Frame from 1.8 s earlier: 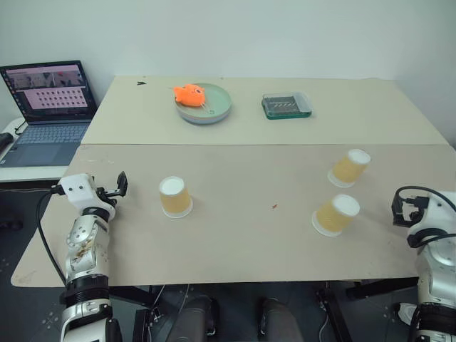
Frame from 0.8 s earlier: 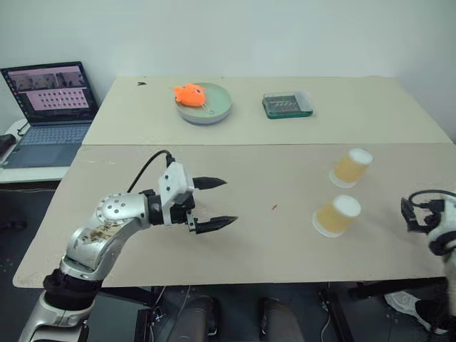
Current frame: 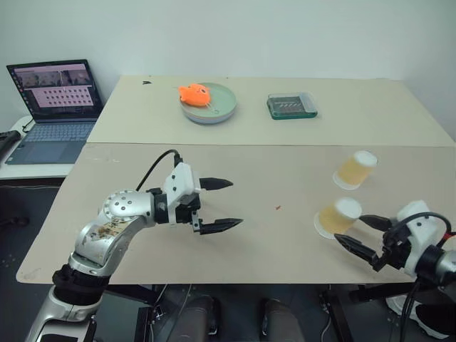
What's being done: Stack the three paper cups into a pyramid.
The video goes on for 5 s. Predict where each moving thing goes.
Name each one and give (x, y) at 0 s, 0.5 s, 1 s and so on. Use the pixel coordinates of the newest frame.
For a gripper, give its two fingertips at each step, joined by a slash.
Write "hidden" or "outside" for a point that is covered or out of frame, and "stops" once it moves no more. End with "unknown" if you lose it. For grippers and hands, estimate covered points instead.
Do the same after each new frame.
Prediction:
yellow paper cup: (338, 217) (336, 213) (334, 213) (333, 213) (324, 185) (285, 176) (253, 185) (245, 189) stops
left gripper: (244, 219)/(234, 184) (243, 219)/(233, 183) (242, 218)/(232, 183) (241, 218)/(231, 182) (241, 216)/(230, 180) (241, 214)/(231, 179) (240, 212)/(229, 178) (239, 212)/(227, 178) (239, 211)/(226, 178) (238, 209)/(225, 175) (240, 206)/(227, 173)
right gripper: (333, 234)/(357, 217) (331, 217)/(354, 202) (316, 209)/(345, 194) (317, 203)/(339, 191) (309, 171)/(329, 160) (268, 167)/(283, 154) (236, 181)/(246, 165) (227, 186)/(238, 166) (242, 180)/(257, 160) (297, 175)/(323, 163) (327, 171)/(358, 164)

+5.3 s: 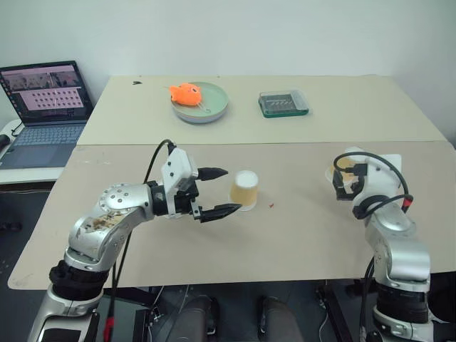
yellow paper cup: (346, 167) (345, 166) (344, 165) (345, 161) (348, 155) (320, 162) (286, 194) (278, 192) stops
left gripper: (242, 204)/(229, 172) (242, 204)/(228, 171) (242, 204)/(227, 171) (240, 204)/(225, 171) (239, 204)/(224, 170) (238, 204)/(223, 170) (239, 205)/(224, 172) (236, 204)/(220, 170) (236, 204)/(220, 170) (236, 203)/(219, 169) (234, 197)/(217, 166)
right gripper: (334, 170)/(366, 164) (335, 161)/(365, 157) (335, 154)/(364, 150) (336, 148)/(362, 144) (337, 140)/(358, 137) (308, 156)/(329, 143) (274, 196)/(286, 176) (267, 195)/(277, 175) (265, 193)/(274, 172) (268, 189)/(276, 164) (287, 165)/(298, 137)

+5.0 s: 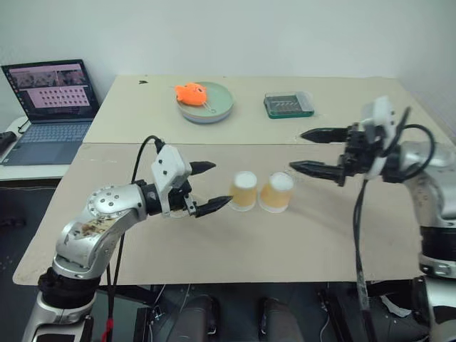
yellow paper cup: (176, 197) (176, 197) (178, 195) (180, 192) (182, 190) (183, 181) (203, 147) (258, 129) (280, 154) (272, 160) (272, 165)
left gripper: (234, 197)/(217, 165) (190, 180)/(157, 166) (176, 195)/(143, 187) (187, 191)/(156, 183) (196, 182)/(168, 172) (195, 173)/(171, 167) (216, 142)/(193, 134) (270, 127)/(254, 112) (294, 154)/(280, 135) (286, 162)/(274, 140) (286, 167)/(274, 139)
right gripper: (289, 164)/(299, 135) (323, 169)/(336, 143) (326, 187)/(333, 159) (324, 196)/(328, 166) (322, 196)/(327, 167) (321, 195)/(327, 167) (321, 194)/(329, 165) (320, 197)/(332, 169) (321, 201)/(336, 173) (322, 198)/(337, 170) (320, 196)/(336, 169)

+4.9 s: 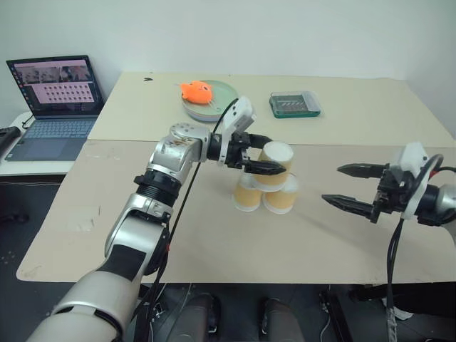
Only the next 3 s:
left gripper: (286, 170)/(274, 140) (286, 160)/(276, 135) (286, 158)/(275, 134) (288, 146)/(276, 122) (276, 99)/(259, 78) (205, 73)/(178, 65) (81, 155)/(47, 162)
right gripper: (321, 196)/(336, 169) (319, 196)/(334, 170) (320, 196)/(335, 170) (320, 195)/(335, 168) (319, 193)/(334, 166) (328, 181)/(347, 161) (351, 151)/(381, 148)

